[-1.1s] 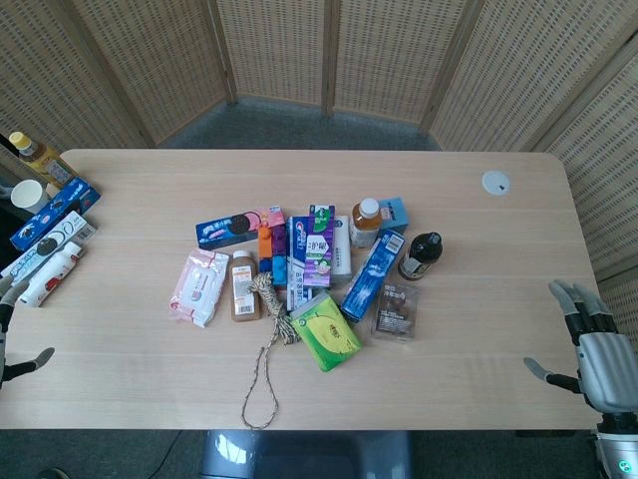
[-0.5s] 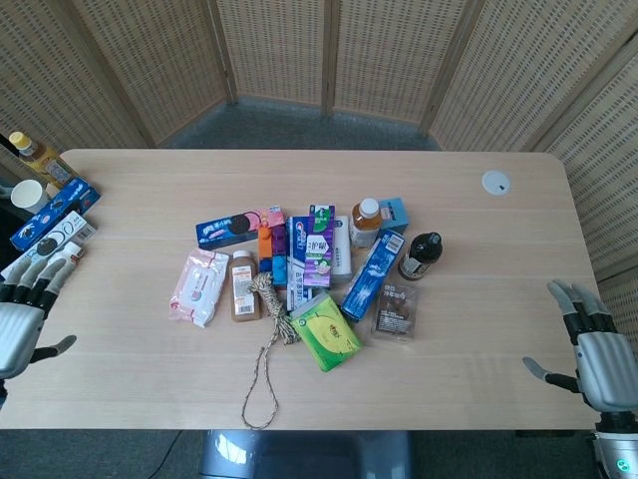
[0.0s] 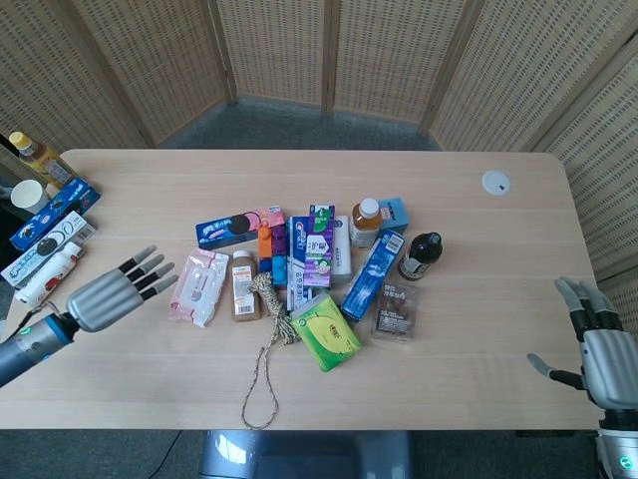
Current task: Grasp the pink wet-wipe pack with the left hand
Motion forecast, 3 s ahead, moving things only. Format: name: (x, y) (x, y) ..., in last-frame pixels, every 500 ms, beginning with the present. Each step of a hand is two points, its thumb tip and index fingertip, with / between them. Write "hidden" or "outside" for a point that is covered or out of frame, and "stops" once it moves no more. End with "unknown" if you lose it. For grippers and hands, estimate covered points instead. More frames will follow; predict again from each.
left robot hand: (153, 298)/(177, 277) (181, 307)/(205, 286) (191, 311)/(215, 292) (199, 314)/(222, 297) (207, 316)/(229, 302) (205, 315)/(228, 301) (203, 310)/(216, 296)
right robot hand: (528, 354)/(556, 280) (533, 353)/(564, 278) (536, 353)/(568, 277) stops

